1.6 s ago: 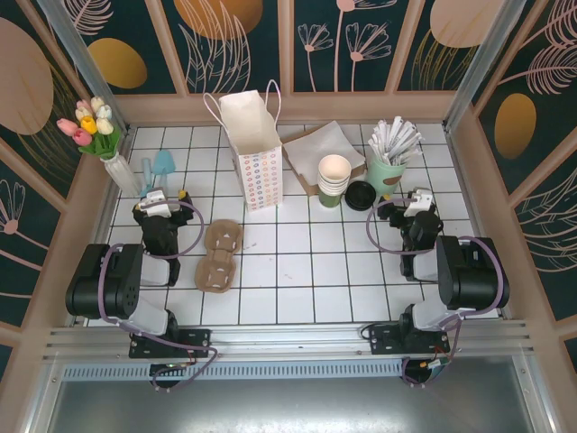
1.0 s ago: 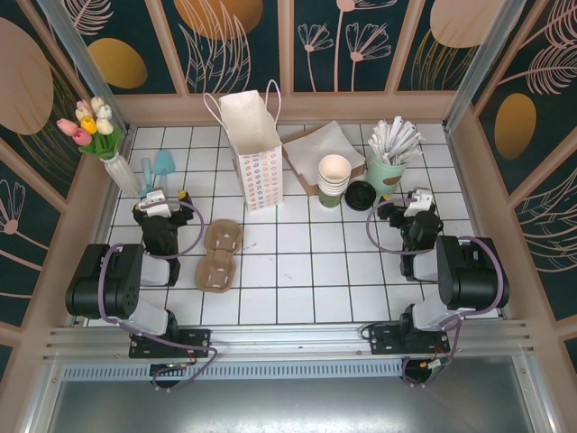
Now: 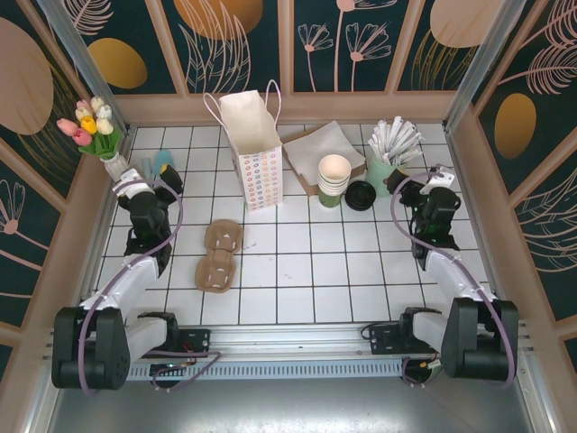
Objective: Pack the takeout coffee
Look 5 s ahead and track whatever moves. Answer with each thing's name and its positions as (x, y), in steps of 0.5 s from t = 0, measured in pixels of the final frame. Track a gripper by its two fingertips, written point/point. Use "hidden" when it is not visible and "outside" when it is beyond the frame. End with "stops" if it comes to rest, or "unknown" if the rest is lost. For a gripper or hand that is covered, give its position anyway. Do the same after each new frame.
green paper cup: (334, 174) (334, 174) (334, 174) (333, 172) (332, 171) (332, 169) (326, 162) (320, 156) (309, 197) (299, 230) (298, 232)
robot's left gripper: (134, 185)/(163, 168) (177, 205)/(195, 184) (210, 201)/(230, 182) (211, 204)/(232, 185) (211, 204)/(233, 185) (210, 205)/(232, 185) (209, 204)/(231, 185) (208, 201)/(230, 181) (212, 201)/(236, 184) (223, 212)/(247, 198) (229, 216)/(251, 203)
robot's right gripper: (399, 170)/(427, 180) (361, 160)/(383, 170) (342, 156)/(359, 160) (346, 162)/(353, 163) (347, 163)/(348, 163) (347, 159)/(347, 159) (353, 150)/(353, 150) (340, 148)/(340, 148) (310, 208)/(310, 208) (315, 221)/(315, 221) (314, 223)/(314, 223)

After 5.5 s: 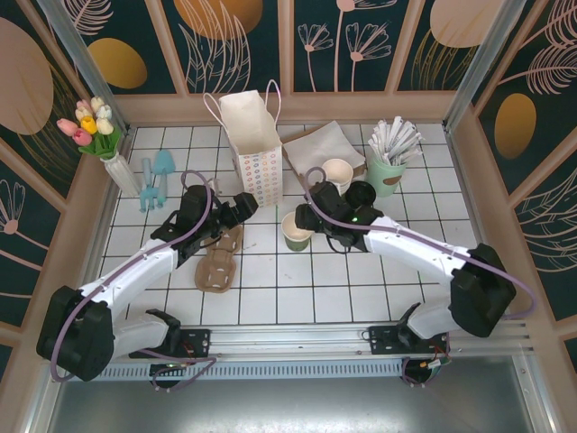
black cup lid: (360, 195) (360, 195) (360, 195) (360, 195) (360, 195) (361, 194) (363, 189) (360, 181) (358, 173) (353, 169) (342, 167)
robot's left gripper: (232, 216)/(254, 203) (251, 212)/(276, 204) (253, 201)/(279, 192) (245, 206)/(271, 193) (244, 212)/(271, 199) (244, 213)/(271, 201) (245, 215)/(272, 203) (245, 199)/(273, 192) (289, 159)/(315, 171) (312, 154)/(336, 167) (318, 142)/(342, 159)
robot's right gripper: (303, 214)/(324, 216) (368, 197)/(392, 215) (382, 205)/(392, 224) (372, 199)/(378, 212) (366, 198)/(371, 209) (368, 201)/(370, 204) (372, 198)/(373, 199) (379, 201)/(380, 202) (377, 187)/(377, 187) (363, 169)/(364, 169) (354, 167)/(354, 167)

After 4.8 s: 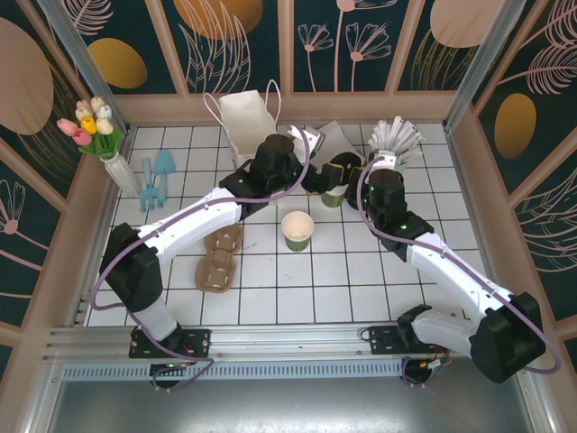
black cup lid: (345, 169) (337, 163) (337, 162) (331, 152) (320, 119) (321, 118) (322, 117) (330, 115) (326, 107) (278, 137) (278, 156)
robot's left gripper: (315, 154)/(339, 168) (321, 138)/(339, 158) (325, 151)/(329, 156) (319, 143)/(324, 145) (314, 116)/(315, 115) (318, 116)/(318, 115) (318, 116)/(318, 115) (310, 135)/(313, 136) (270, 136)/(283, 138) (229, 118)/(256, 116) (232, 140)/(260, 141)
robot's right gripper: (358, 169)/(358, 169) (350, 160)/(350, 160) (345, 159)/(346, 159) (365, 148)/(391, 153) (331, 148)/(343, 145) (322, 137)/(332, 131) (321, 125)/(326, 121) (330, 122)/(335, 120) (329, 113)/(337, 107) (285, 139)/(286, 134) (286, 158)/(284, 155)

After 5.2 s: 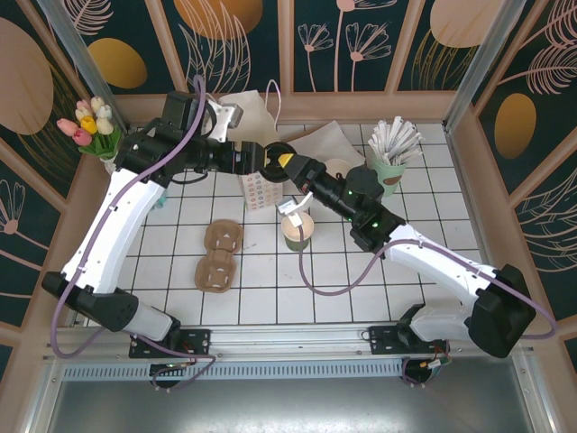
black cup lid: (278, 162) (275, 171) (274, 172) (273, 173) (275, 175) (275, 173) (275, 168) (272, 170) (273, 170) (275, 169) (271, 161)
robot's left gripper: (237, 155)/(263, 157) (246, 164)/(261, 165) (248, 164)/(262, 165) (250, 173)/(261, 173) (254, 176)/(266, 176) (252, 170)/(264, 168) (250, 172)/(260, 169) (254, 173)/(262, 171) (258, 172)/(264, 170) (262, 169)/(263, 169) (256, 161)/(256, 161)
robot's right gripper: (284, 161)/(282, 158) (281, 169)/(279, 167) (280, 171)/(277, 168) (278, 170)/(276, 167) (277, 171)/(275, 169) (278, 168)/(276, 167) (277, 164)/(277, 163) (274, 167)/(274, 166) (275, 168)/(274, 167) (276, 166)/(276, 165) (284, 184)/(277, 164)

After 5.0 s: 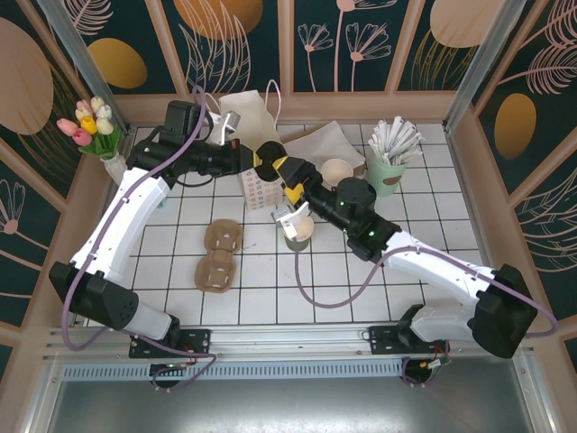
black cup lid: (270, 161) (261, 180) (277, 203) (290, 221) (293, 220) (296, 220) (298, 220) stops
robot's left gripper: (256, 162)/(256, 161) (247, 182)/(247, 181) (265, 213)/(265, 212) (277, 222)/(277, 221) (281, 221)/(281, 221) (282, 222)/(283, 222) (285, 220)/(286, 220) (289, 222)/(289, 222) stops
robot's right gripper: (284, 183)/(276, 164) (282, 179)/(312, 150) (324, 187)/(348, 196) (318, 214)/(336, 225) (311, 216)/(326, 228) (307, 218)/(322, 230) (304, 219)/(318, 230) (301, 218)/(316, 229) (300, 218)/(314, 229) (301, 218)/(315, 229) (319, 220)/(326, 224)

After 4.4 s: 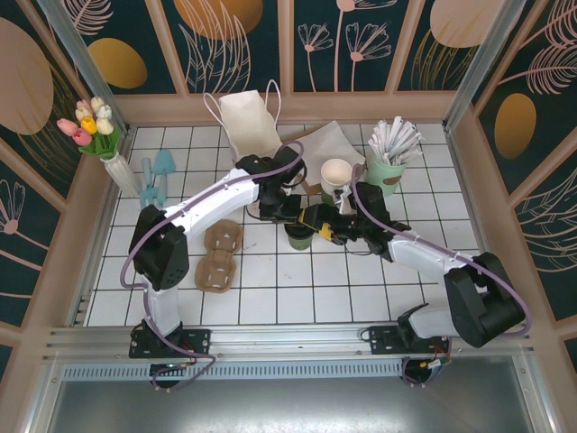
robot's right gripper: (300, 218)/(314, 229) (319, 218)/(327, 223) (320, 225)/(324, 227) (319, 226)/(323, 228) (319, 227)/(324, 230) (316, 212)/(325, 220) (310, 212)/(319, 220) (311, 214)/(319, 220) (309, 221)/(328, 226) (306, 240)/(330, 238) (304, 239)/(327, 238)

